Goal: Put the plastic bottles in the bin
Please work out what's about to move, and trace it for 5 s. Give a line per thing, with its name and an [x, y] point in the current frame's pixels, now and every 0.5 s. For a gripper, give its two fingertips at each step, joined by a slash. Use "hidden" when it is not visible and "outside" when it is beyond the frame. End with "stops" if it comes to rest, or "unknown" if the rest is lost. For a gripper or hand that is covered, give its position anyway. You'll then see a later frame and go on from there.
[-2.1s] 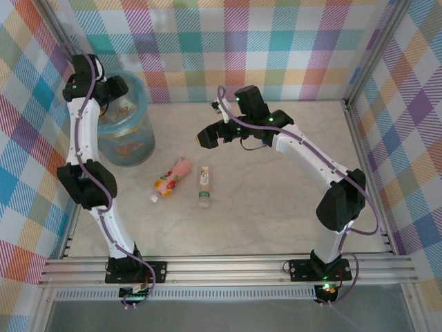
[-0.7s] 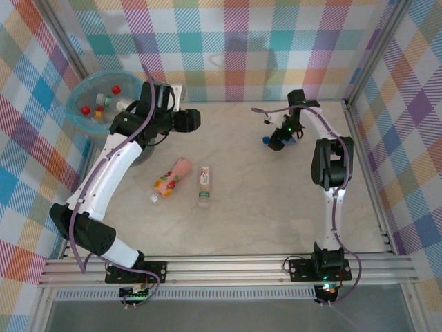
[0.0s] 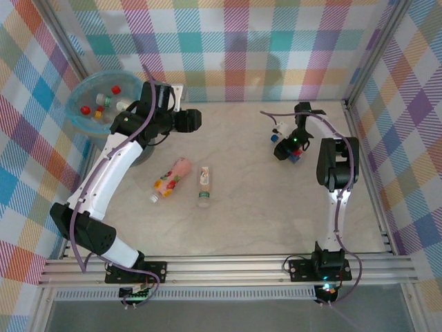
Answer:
clear bottle with blue cap: [288, 147] [282, 142] [256, 140] [229, 137] [219, 133] [185, 117] [100, 97] [98, 104] [110, 102] [118, 95] [111, 96]
robot's left gripper: [182, 117]/[198, 118] [192, 117]/[207, 116] [211, 120]/[223, 116] [215, 121]/[225, 118] [216, 119]/[221, 117] [168, 95]/[174, 91] [67, 85]/[72, 78] [75, 104]/[82, 94] [86, 99]/[91, 93] [106, 76]/[113, 72] [83, 80]/[92, 77]
robot's right gripper: [278, 156]/[288, 147] [273, 147]/[282, 141] [228, 141]/[233, 134] [217, 142]/[222, 134] [216, 141]/[222, 131] [214, 143]/[226, 129] [204, 144]/[213, 128] [204, 146]/[214, 131] [203, 145]/[213, 131] [203, 147]/[214, 134] [203, 148]/[214, 136]

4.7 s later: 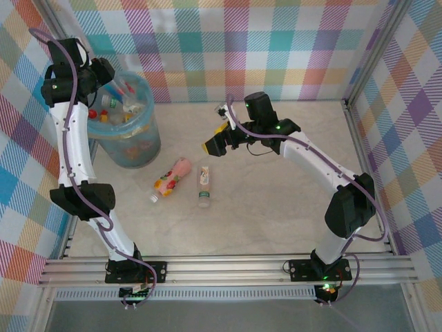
clear bottle with blue cap: [120, 89] [106, 101] [101, 108] [110, 109] [113, 111] [115, 111] [116, 113] [116, 113] [116, 112] [115, 111] hidden
small bottle with green and cream label: [204, 186] [204, 186] [204, 186] [204, 186] [204, 186] [204, 186] [204, 186] [204, 186] [206, 185] [209, 183] [208, 172]
robot's left gripper: [99, 73]/[107, 69] [78, 90]/[87, 88] [82, 91]/[91, 88] [98, 91]/[106, 88] [105, 108]/[113, 105] [103, 103]/[116, 97] [108, 110]/[117, 105] [112, 98]/[129, 94] [144, 127]/[162, 130] [140, 124]/[159, 127] [141, 121]/[159, 122]
robot's right gripper: [203, 147]/[214, 135] [203, 148]/[215, 136] [204, 149]/[215, 138] [203, 150]/[215, 140] [202, 151]/[214, 142] [202, 152]/[214, 144] [201, 153]/[214, 146] [197, 169]/[217, 162] [197, 190]/[219, 183] [206, 195]/[220, 191] [213, 185]/[222, 183]

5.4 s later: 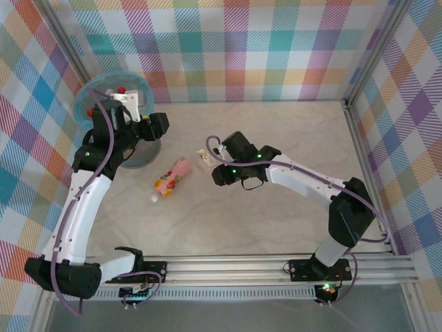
small bottle with green and cream label: [208, 163] [208, 152] [208, 145] [188, 123] [131, 97] [96, 106] [98, 108] [100, 109] [100, 107] stops
robot's left gripper: [148, 118]/[165, 117] [179, 131]/[194, 125] [193, 137]/[204, 129] [190, 126]/[198, 121] [69, 70]/[84, 62] [70, 85]/[85, 81] [72, 78]/[87, 77] [80, 79]/[95, 79] [79, 82]/[100, 82] [68, 73]/[96, 68] [81, 78]/[96, 73]
robot's right gripper: [216, 178]/[223, 175] [217, 167]/[223, 163] [216, 162]/[223, 158] [210, 162]/[230, 151] [191, 137]/[211, 124] [189, 141]/[209, 128] [189, 144]/[209, 130] [189, 145]/[209, 132] [189, 145]/[208, 133] [188, 149]/[207, 137] [187, 150]/[206, 139]

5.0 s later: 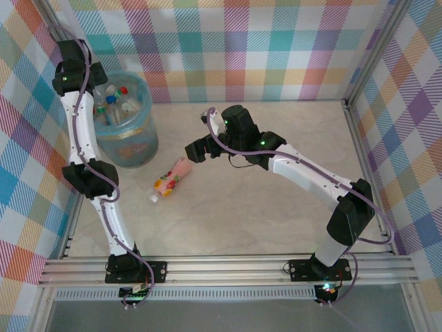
clear bottle with blue cap: [113, 111] [115, 114] [117, 124] [117, 126] [117, 126] [117, 126] [117, 126] [117, 126] [117, 126] hidden hidden
small bottle with green and cream label: [99, 104] [102, 113] [101, 130] [102, 133] [102, 133] hidden [102, 133] [102, 133] hidden hidden hidden
pink fruit-print bottle: [172, 178] [172, 178] [172, 178] [172, 178] [172, 178] [172, 179] [172, 183] [180, 192] [197, 158] [196, 150] [182, 139]
translucent blue bin: [117, 119] [115, 121] [115, 132] stops
robot's left gripper: [80, 77]/[96, 73] [90, 85]/[102, 82] [104, 114]/[116, 110] [82, 97]/[100, 91] [91, 116]/[111, 108] [100, 142]/[120, 134] [102, 160]/[121, 150] [98, 161]/[117, 151] [123, 137]/[140, 130] [160, 125]/[172, 121] [164, 126]/[174, 122]
robot's right gripper: [187, 150]/[206, 139] [186, 153]/[204, 143] [185, 154]/[204, 144] [181, 156]/[198, 146] [175, 195]/[179, 172] [179, 198]/[176, 175] [173, 193]/[168, 171] [184, 197]/[181, 185] [196, 172]/[198, 159] [191, 160]/[194, 147] [190, 161]/[193, 149]

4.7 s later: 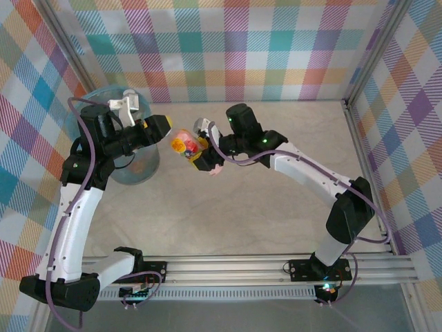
pink fruit-print bottle: [195, 150] [173, 131] [151, 112] [109, 88] [89, 95] [100, 98] [110, 100] [111, 102] [101, 108] [92, 119] [92, 128]
robot's left gripper: [161, 124]/[171, 121] [168, 128]/[177, 124] [161, 118]/[167, 116] [76, 64]/[86, 60] [58, 67]/[68, 64] [84, 73]/[93, 71] [105, 77]/[113, 77] [105, 76]/[113, 77] [79, 82]/[88, 79] [53, 109]/[71, 98] [69, 125]/[83, 116]
robot's right gripper: [190, 161]/[193, 149] [189, 161]/[192, 148] [187, 162]/[192, 141] [186, 153]/[194, 129] [188, 154]/[196, 131] [188, 156]/[196, 134] [187, 157]/[196, 136] [185, 156]/[194, 135] [185, 156]/[194, 136] [186, 158]/[195, 138] [186, 159]/[195, 141]

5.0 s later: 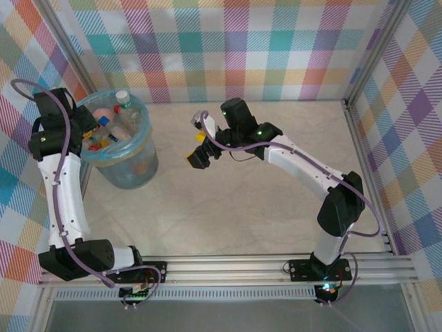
clear bottle with blue cap: [115, 129] [115, 129] [115, 129] [115, 129] [115, 129] [115, 129] [114, 128] [114, 128] [113, 128] [111, 125] [109, 123]
translucent blue bin: [113, 138] [112, 137] [112, 137] [112, 137] [112, 137] [112, 137] [112, 137] [112, 137] [111, 136] [109, 134] [106, 132]
robot's left gripper: [69, 125]/[83, 116] [66, 127]/[68, 125] [91, 135]/[92, 134] [68, 123]/[73, 119] [71, 131]/[75, 128] [80, 134]/[86, 129] [69, 128]/[86, 120] [190, 155]/[206, 160] [148, 165]/[165, 165] stops
robot's right gripper: [186, 159]/[195, 141] [187, 162]/[197, 144] [186, 163]/[197, 147] [186, 164]/[197, 149] [186, 165]/[197, 150] [186, 166]/[198, 151] [219, 135]/[237, 125] [272, 141]/[295, 140] [280, 164]/[302, 162] [276, 167]/[297, 162] [289, 162]/[309, 160]

